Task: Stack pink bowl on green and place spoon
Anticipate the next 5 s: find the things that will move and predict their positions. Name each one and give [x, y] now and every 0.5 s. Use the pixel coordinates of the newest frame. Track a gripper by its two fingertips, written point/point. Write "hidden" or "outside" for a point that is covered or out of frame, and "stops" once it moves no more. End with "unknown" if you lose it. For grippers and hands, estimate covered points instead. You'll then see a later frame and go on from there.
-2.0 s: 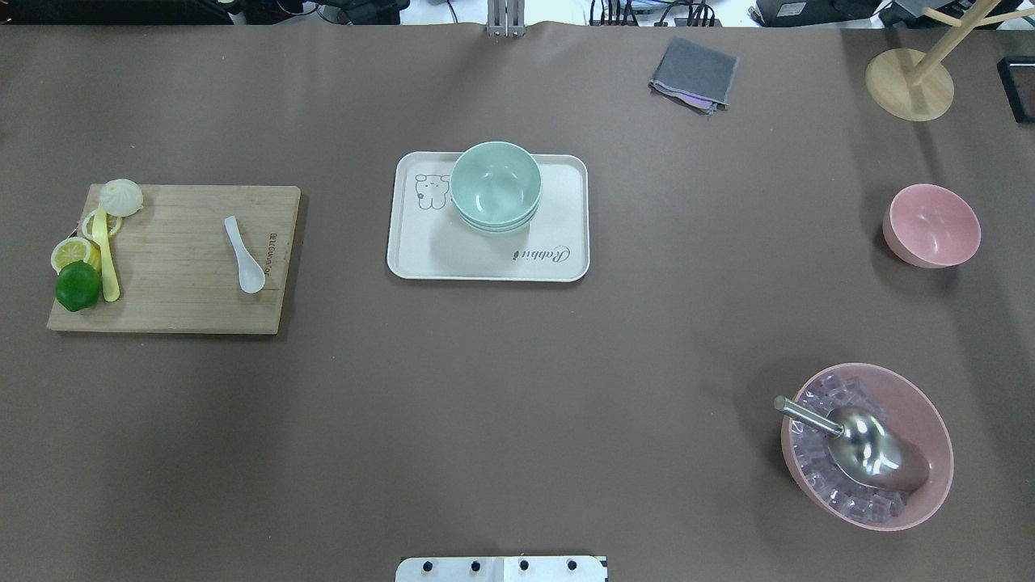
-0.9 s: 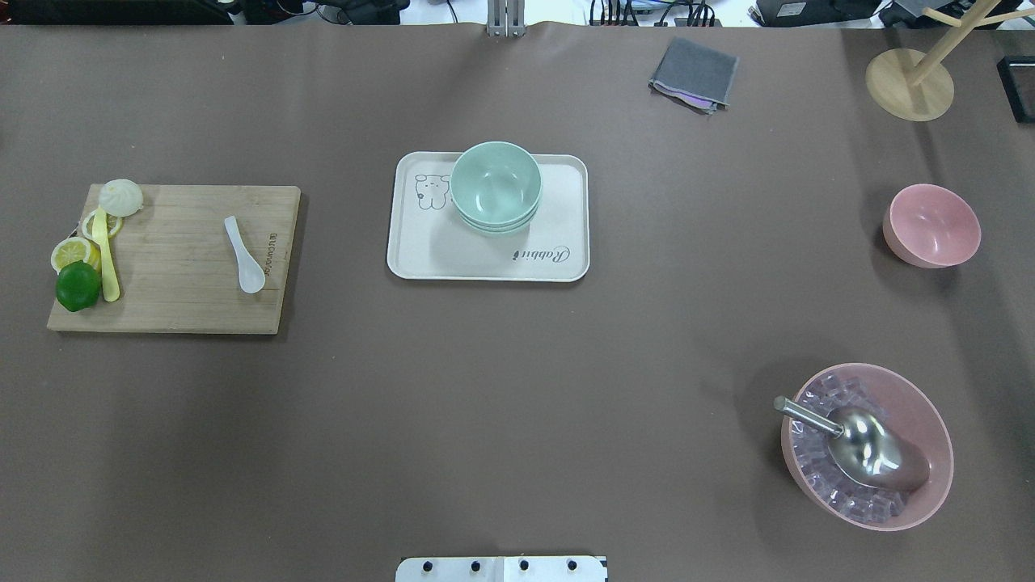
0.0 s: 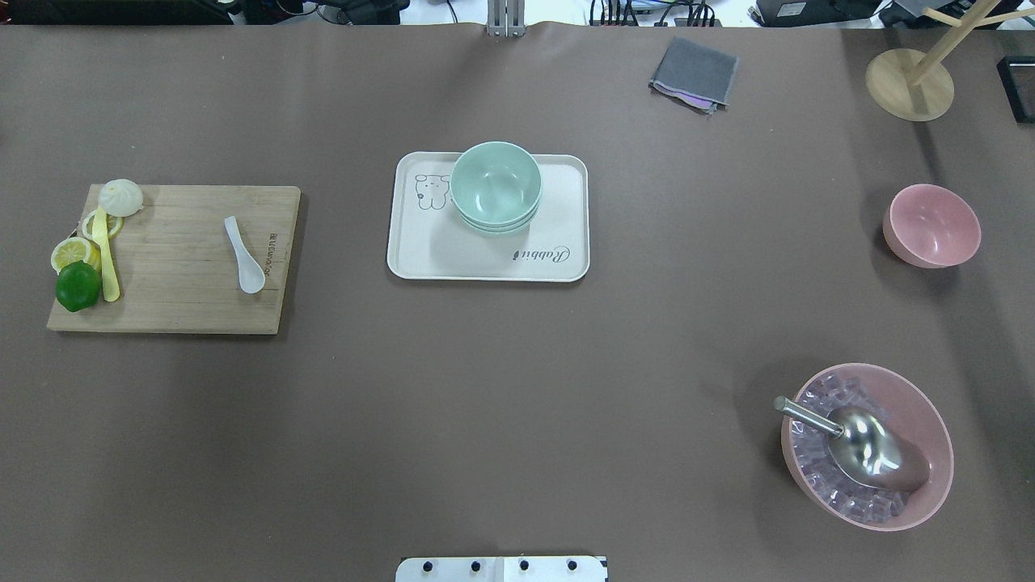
small pink bowl: [931, 226] [931, 226] [931, 226] [931, 227] [931, 229] [919, 219] [846, 150] [685, 129] [592, 133] [540, 151] [492, 169]
robot's right gripper: outside outside [979, 209]/[1026, 203] [957, 222]/[989, 218] [968, 231]/[983, 230] [963, 219]/[966, 219] [880, 142]/[883, 142] [718, 124]/[721, 125] [604, 134]/[607, 135] [547, 161]/[550, 162] [535, 170]/[538, 171]

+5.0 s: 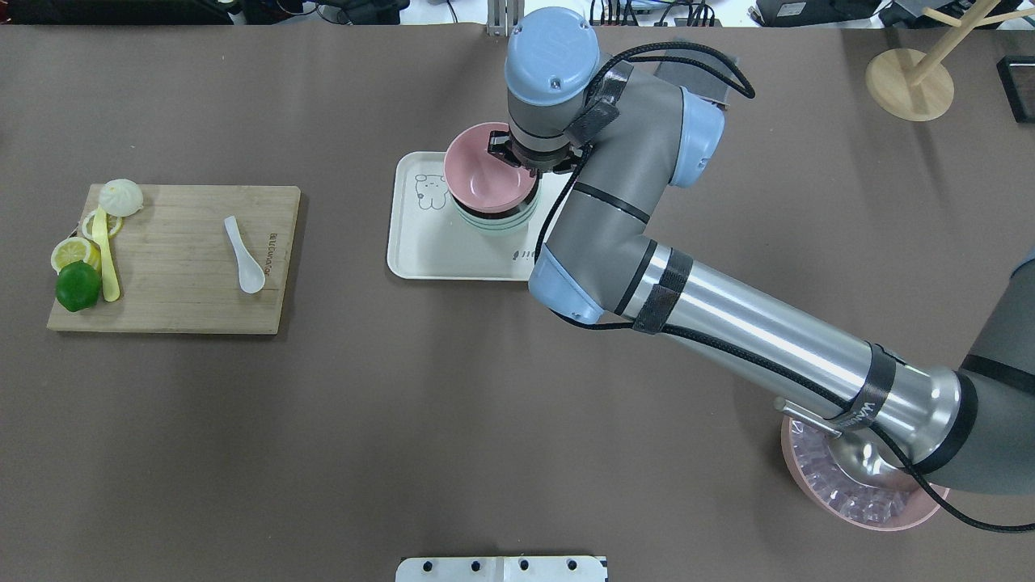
white soup spoon: [246, 260] [246, 260] [246, 260] [246, 260] [246, 260] [246, 260] [246, 260] [246, 260] [248, 260] [255, 257] [306, 224]
robot's left gripper: outside outside outside outside outside [80, 171]/[145, 159] [170, 212]/[229, 196] [192, 231]/[247, 216] [223, 239]/[261, 228] [252, 231]/[256, 229] [296, 204]/[300, 203]
robot's right gripper: [535, 170]/[539, 171] [535, 178]/[538, 178] [533, 185]/[537, 186] [531, 163]/[573, 169] [620, 144]/[681, 141] [749, 115]/[809, 105] [929, 143]/[989, 124] outside outside outside outside

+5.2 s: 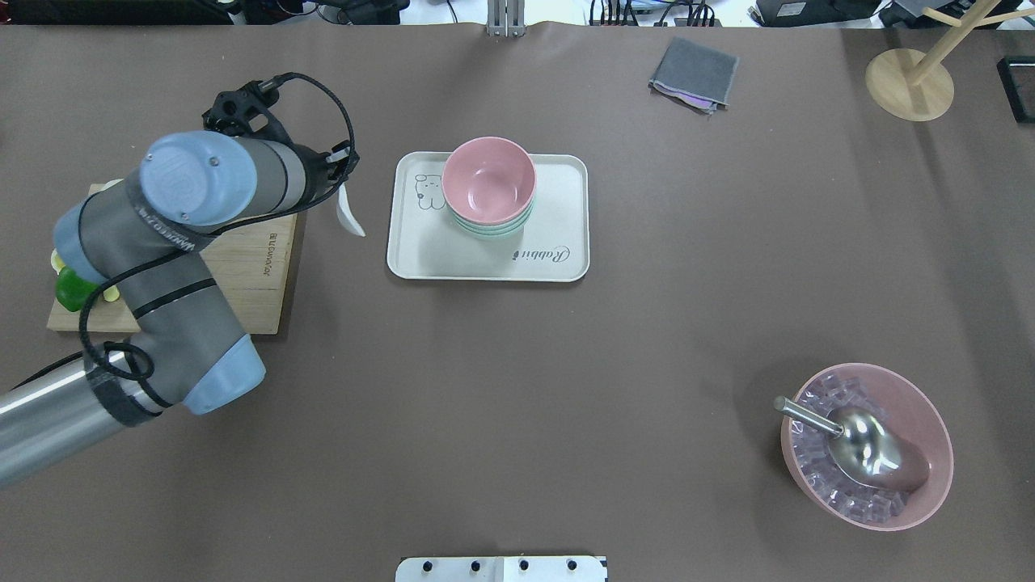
white soup spoon: [344, 199] [435, 155] [477, 167] [483, 177] stops
robot's left gripper: [340, 174]/[344, 172] [416, 116]/[420, 112] [459, 138]/[462, 134] [470, 154]/[474, 151] [453, 170]/[488, 140] [406, 202]/[464, 178] [272, 198]/[342, 203] [84, 155]/[154, 185] outside outside outside

